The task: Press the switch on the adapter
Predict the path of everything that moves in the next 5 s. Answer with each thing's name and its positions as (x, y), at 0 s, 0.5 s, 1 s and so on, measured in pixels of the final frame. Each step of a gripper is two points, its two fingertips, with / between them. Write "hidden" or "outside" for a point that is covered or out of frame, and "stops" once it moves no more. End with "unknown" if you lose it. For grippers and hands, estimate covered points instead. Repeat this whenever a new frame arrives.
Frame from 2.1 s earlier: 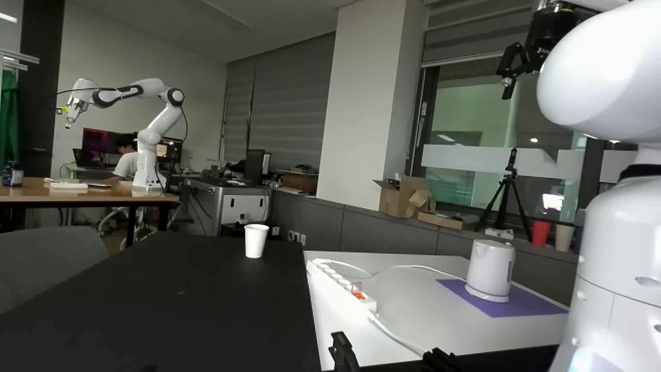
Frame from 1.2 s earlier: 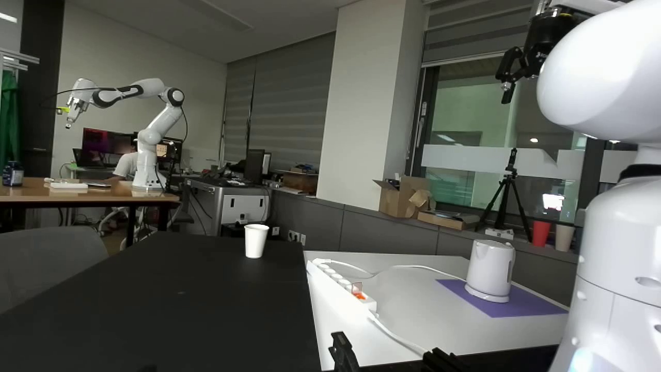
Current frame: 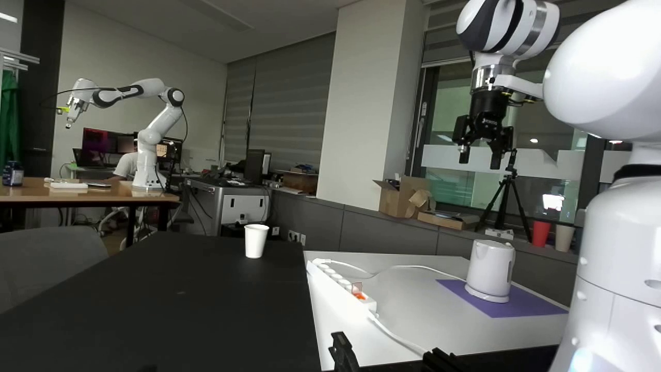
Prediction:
gripper: (493, 168)/(465, 163) (467, 191)/(454, 190) (436, 201)/(436, 201) (432, 206)/(432, 206) (432, 206)/(432, 206) (416, 217)/(416, 217) (384, 245)/(384, 245) (375, 257)/(375, 257) stops

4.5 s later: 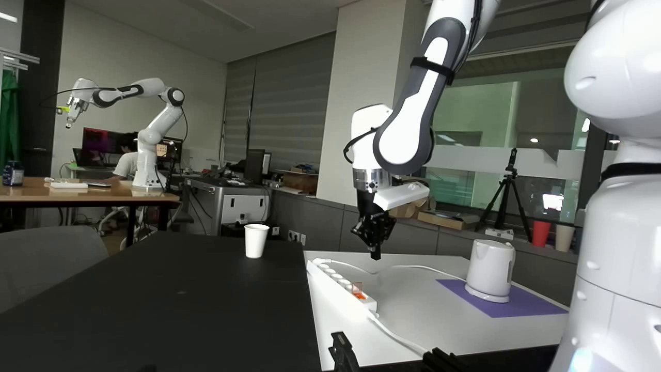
gripper: (374, 257)/(374, 257) (376, 260)/(376, 260) (377, 266)/(377, 266) (367, 273)/(367, 273) (362, 279)/(361, 279) (359, 285)/(359, 285) (360, 291)/(360, 291) stops

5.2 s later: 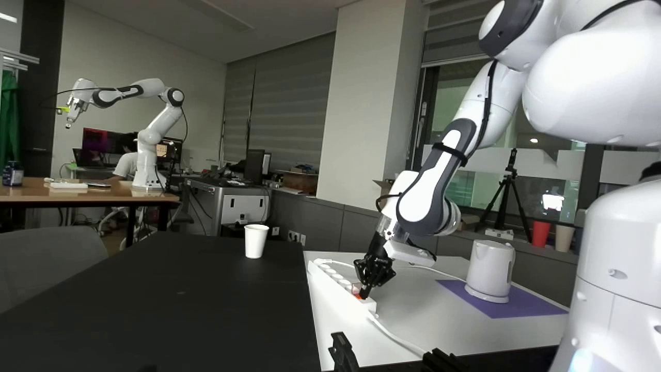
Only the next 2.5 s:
gripper: (363, 296)/(363, 296) (365, 291)/(365, 291) (363, 263)/(363, 263) (380, 261)/(380, 261) (393, 263)/(393, 263) (401, 263)/(393, 265)

